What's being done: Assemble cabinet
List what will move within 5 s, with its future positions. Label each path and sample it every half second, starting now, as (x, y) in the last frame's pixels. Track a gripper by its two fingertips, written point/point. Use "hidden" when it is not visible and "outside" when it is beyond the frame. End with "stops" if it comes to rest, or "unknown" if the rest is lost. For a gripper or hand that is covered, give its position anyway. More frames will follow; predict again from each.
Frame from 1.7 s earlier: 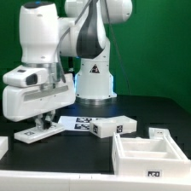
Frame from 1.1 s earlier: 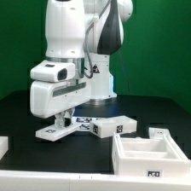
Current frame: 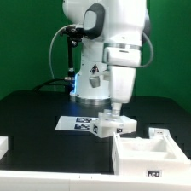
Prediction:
white cabinet door panel: (111, 120) (123, 121) (135, 119) (141, 121) (140, 123) (146, 122) (147, 123) (148, 125) (150, 128) (154, 135) (156, 137)
gripper: (115, 116)/(115, 115) (129, 117)/(128, 117) (140, 115)/(139, 114) (147, 116)/(147, 116) (146, 119)/(145, 119) (154, 118)/(153, 117) (156, 121)/(155, 120) (155, 122)/(154, 121) (157, 124)/(157, 123) (163, 132)/(162, 131) (163, 132)/(162, 131)

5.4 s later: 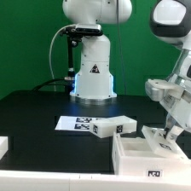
white cabinet door panel: (161, 142) (161, 145) (159, 146) stops
gripper: (168, 139)/(168, 138) (170, 143)/(169, 142) (171, 146)/(168, 140) (174, 152)/(165, 136) (174, 152)/(164, 135) (182, 122)/(172, 110) (179, 124)/(171, 111) (175, 132)/(173, 114) (185, 132)/(177, 118) (186, 133)/(177, 119) (175, 138)/(167, 122)

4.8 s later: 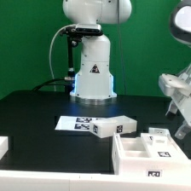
white cabinet door panel: (161, 138) (161, 138) (161, 138) (161, 138) (160, 138) (153, 119) (147, 118) (139, 116) (131, 114) (118, 111) (113, 109)
gripper: (176, 136)/(168, 121) (174, 138)/(167, 122) (167, 141)/(161, 125) (166, 143)/(161, 129) (164, 136)/(163, 134) (159, 118)/(158, 117) (150, 113)/(149, 111) (146, 113)/(144, 112) (131, 107)/(131, 105) (124, 107)/(125, 106) (114, 104)/(116, 104)

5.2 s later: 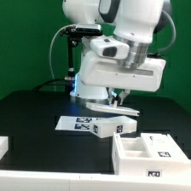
white cabinet door panel: (113, 109) (109, 106) (110, 109) (109, 112) (110, 115) (115, 116) (115, 121) (111, 122) (118, 117) (122, 117) (124, 111)
gripper: (114, 104)/(116, 104) (109, 100)/(112, 100) (108, 104)/(110, 104) (112, 104)/(113, 105) (115, 108)/(114, 108) (116, 110)/(115, 110) (114, 117)/(114, 117) (112, 113)/(112, 114) (117, 111)/(117, 111) (121, 111)/(121, 111) (122, 104)/(123, 104)

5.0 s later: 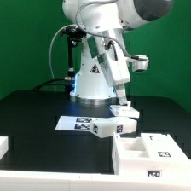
white cabinet door panel: (124, 111) (123, 105) (123, 111) (123, 121) (122, 125) (121, 120) (119, 116) (117, 116) (116, 121) (120, 120) (121, 116)
gripper: (122, 104)/(123, 104) (121, 101)/(121, 101) (120, 101)/(121, 101) (121, 123)/(122, 124) (123, 112)/(123, 113) (117, 111)/(118, 112) (117, 108)/(117, 108) (116, 109)/(116, 109) (114, 114)/(114, 114) (117, 115)/(117, 116) (120, 108)/(120, 108)

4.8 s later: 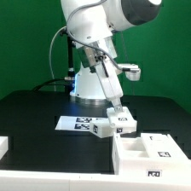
white cabinet door panel: (121, 117) (121, 115) (123, 118) (124, 121) (126, 124) (127, 126) (128, 129) (127, 129) (130, 136) (133, 141) (134, 145)
gripper: (118, 111)/(119, 112) (119, 108)/(119, 109) (119, 111)/(119, 112) (121, 114)/(121, 114) (122, 117)/(123, 118) (123, 118)/(123, 118) (125, 121)/(126, 122) (125, 122)/(125, 122) (127, 128)/(128, 129) (131, 135)/(131, 136) (133, 139)/(133, 140)

